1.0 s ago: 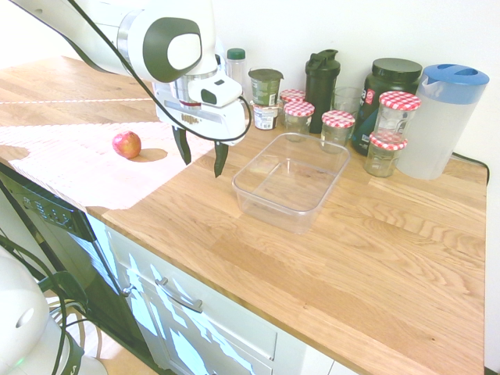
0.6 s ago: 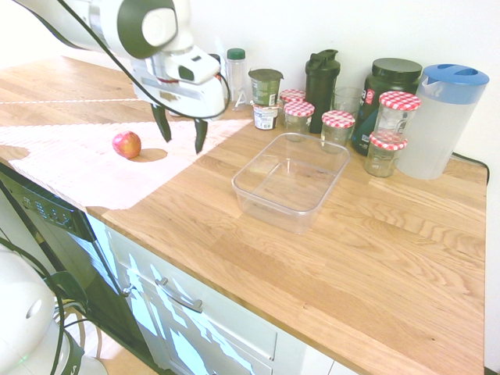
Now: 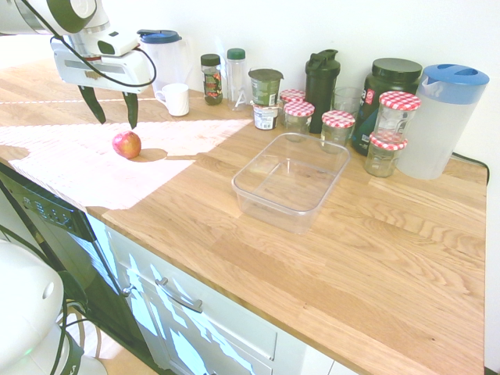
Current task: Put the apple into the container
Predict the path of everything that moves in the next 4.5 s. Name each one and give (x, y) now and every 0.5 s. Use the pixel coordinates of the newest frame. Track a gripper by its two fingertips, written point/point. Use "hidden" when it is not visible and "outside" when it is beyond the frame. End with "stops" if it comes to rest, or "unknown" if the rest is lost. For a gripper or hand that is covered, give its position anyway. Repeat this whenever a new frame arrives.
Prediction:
red apple: (127, 145) (127, 144) (126, 144) (126, 143) (144, 109) (220, 94) (252, 140) (269, 176) (276, 183) (280, 180)
gripper: (133, 125)/(104, 121) (133, 139)/(105, 139) (140, 147)/(113, 146) (140, 147)/(118, 145) (154, 100)/(134, 96) (240, 97)/(219, 90) (267, 153)/(244, 142) (282, 188)/(261, 174) (285, 196)/(265, 182) (294, 180)/(273, 166)

